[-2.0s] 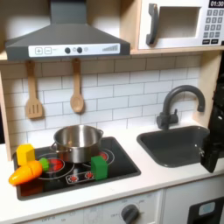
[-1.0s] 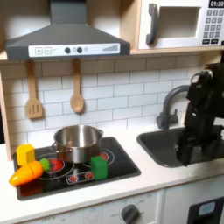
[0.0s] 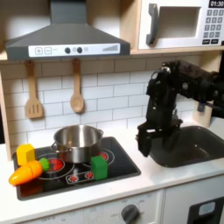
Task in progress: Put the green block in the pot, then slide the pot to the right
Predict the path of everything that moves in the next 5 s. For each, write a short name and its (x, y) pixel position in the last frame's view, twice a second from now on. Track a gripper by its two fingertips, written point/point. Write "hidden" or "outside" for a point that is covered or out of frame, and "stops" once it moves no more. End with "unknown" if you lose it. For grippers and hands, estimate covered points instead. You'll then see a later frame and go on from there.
green block: (99, 168) (99, 168) (99, 168) (99, 168) (99, 168) (99, 168) (99, 168) (99, 168) (99, 168) (101, 163) (105, 156)
gripper: (143, 153)/(162, 148) (126, 150)/(145, 145) (110, 148)/(128, 143) (98, 148)/(116, 145) (92, 154)/(110, 150) (90, 158)/(108, 154) (89, 164)/(107, 160) (90, 170)/(107, 165) (90, 173)/(107, 168) (91, 172)/(101, 170) (96, 165)/(106, 163)

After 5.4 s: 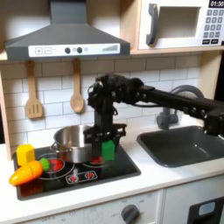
green block: (107, 150) (102, 130) (95, 117) (87, 116) (82, 120) (79, 128) (75, 138) (73, 142) (75, 143) (78, 143) (91, 144)
silver pot: (78, 144) (78, 144) (78, 144) (78, 144) (78, 144) (78, 144) (78, 144) (78, 144) (79, 144) (84, 144) (96, 145)
gripper: (99, 150)/(108, 148) (95, 127)/(105, 125) (85, 118)/(94, 116) (77, 116)/(86, 115) (72, 121)/(81, 120) (70, 124)/(83, 122) (68, 125)/(85, 123) (70, 130)/(88, 128) (77, 137)/(94, 135) (81, 141)/(98, 138) (93, 145)/(110, 143)

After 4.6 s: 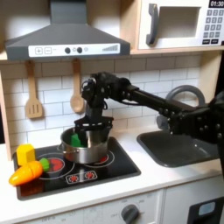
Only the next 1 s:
green block: (79, 143) (92, 144) (99, 144)
silver pot: (84, 145) (97, 145) (104, 146)
gripper: (83, 142)/(100, 139) (94, 145)/(111, 142) (103, 145)/(120, 142)

